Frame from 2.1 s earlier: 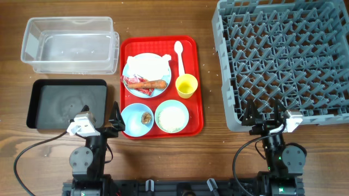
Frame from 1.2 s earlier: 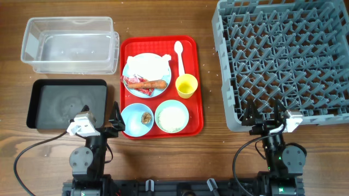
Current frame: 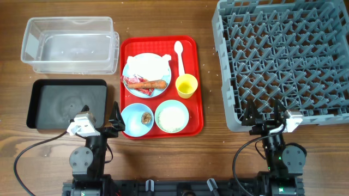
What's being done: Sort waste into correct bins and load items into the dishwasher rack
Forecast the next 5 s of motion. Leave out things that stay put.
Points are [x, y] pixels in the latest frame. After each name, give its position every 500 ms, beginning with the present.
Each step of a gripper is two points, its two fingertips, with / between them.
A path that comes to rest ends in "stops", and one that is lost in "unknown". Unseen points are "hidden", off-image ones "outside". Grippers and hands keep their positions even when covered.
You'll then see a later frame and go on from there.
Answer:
crumpled white napkin: [148, 66] [148, 66] [148, 66] [148, 66] [148, 66] [129, 57] [106, 47] [85, 37] [89, 41] [93, 45] [97, 48]
robot's left gripper: [89, 106]/[115, 102] [89, 106]/[115, 102] [91, 104]/[118, 102] [81, 69]/[111, 64] [129, 39]/[154, 38] [147, 66]/[163, 68] [149, 46]/[149, 46] [67, 28]/[87, 20] [79, 31]/[89, 28] [84, 37]/[109, 29] [143, 82]/[158, 75]
robot's right gripper: [250, 99]/[275, 100] [250, 99]/[275, 100] [250, 99]/[275, 97] [250, 78]/[280, 72] [240, 56]/[266, 57] [239, 61]/[264, 63] [239, 61]/[264, 63] stops

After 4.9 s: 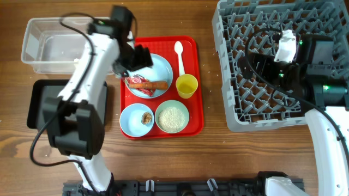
orange carrot: [149, 85] [149, 85] [151, 83] [145, 81] [120, 82] [104, 95] [90, 111] [81, 120] stops
red wrapper: [140, 85] [140, 85] [143, 80] [145, 76] [146, 75] [147, 75] [147, 75] [147, 75] [145, 76] [142, 79] [127, 75]
robot's left gripper: [131, 75]/[152, 67] [146, 87]/[157, 80] [148, 83]/[155, 79] [150, 81]/[152, 80] [134, 75]/[138, 73] [67, 101]/[68, 97] [79, 126]/[83, 109] [83, 94]/[96, 75] [144, 74]/[164, 69] [144, 75]/[147, 74] [141, 64]/[141, 64]

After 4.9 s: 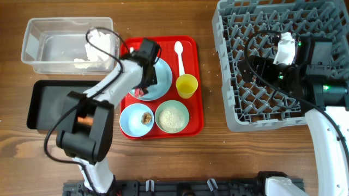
red wrapper: [139, 82] [81, 49] [35, 53] hidden [57, 55] stops
light blue bowl: [137, 120] [137, 120] [137, 120] [137, 120] [137, 120] hidden hidden [131, 126] [120, 118] [94, 96] [76, 82]
brown food scrap: [146, 118] [146, 118] [146, 118] [146, 118] [146, 118] hidden hidden hidden hidden hidden [74, 90]
white rice: [172, 119] [172, 119] [172, 119] [172, 119] [172, 119] [172, 119] [171, 119] [170, 122] [168, 125] stops
robot's left gripper: [142, 80]/[142, 80] [80, 32]/[82, 32] [65, 49]/[89, 37] [77, 58]/[104, 46] [126, 105]/[151, 100] [135, 133]/[157, 131] [142, 133]/[155, 133] [147, 132]/[147, 132] [147, 107]/[147, 107] [118, 83]/[118, 83] [69, 76]/[69, 76]

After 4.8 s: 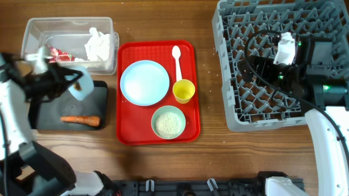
light blue bowl: [79, 83] [72, 81] [82, 74] [114, 74] [131, 96] [132, 117] stops
brown food scrap: [77, 86] [68, 96] [61, 102] stops
robot's left gripper: [83, 74]/[83, 74] [63, 76]/[63, 76] [68, 73]/[68, 73] [133, 84]/[133, 84] [138, 104]/[138, 104] [143, 111]/[157, 112] [159, 103]/[176, 108] [177, 121]/[188, 126] [187, 126]/[188, 127] [187, 127]/[187, 127] [185, 117]/[185, 117]

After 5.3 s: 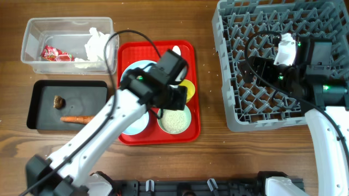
light green bowl: [174, 118] [174, 117] [171, 113] [165, 105] [110, 91] [85, 87] [73, 85] [71, 83] [67, 84] [68, 90] [68, 93]
white rice: [174, 120] [173, 120] [171, 116] [165, 109] [108, 96] [82, 95] [73, 101] [74, 105] stops
robot's left gripper: [179, 101]/[179, 101] [178, 121]/[188, 126] [186, 124]/[186, 124] [183, 108]/[183, 108] [124, 83]/[124, 83] [85, 80]/[85, 80] [67, 77]/[67, 77] [63, 75]/[63, 75] [59, 75]/[59, 75] [60, 82]/[60, 82] [58, 82]/[58, 82]

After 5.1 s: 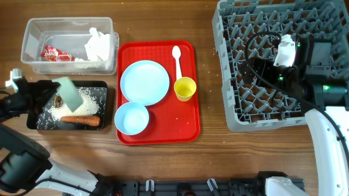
light green bowl: [68, 94] [68, 91] [131, 87] [171, 111] [178, 120] [178, 120] [177, 118] [195, 94] [252, 34] [263, 12] [234, 24]
robot's left gripper: [59, 84]/[59, 84] [59, 82]/[59, 82] [118, 75]/[118, 75] [180, 113]/[180, 113] [172, 111]/[183, 114] [89, 79]/[118, 65] [84, 84]/[113, 69] [84, 84]/[113, 69] [81, 83]/[112, 70] stops
robot's right gripper: [240, 67]/[265, 71] [239, 67]/[265, 71] [239, 67]/[265, 71] [240, 67]/[265, 71] [235, 68]/[260, 72] [184, 108]/[199, 106] [189, 115]/[193, 115] [199, 107]/[199, 107] [289, 19]/[289, 19] [263, 12]/[264, 12] [236, 32]/[248, 21]

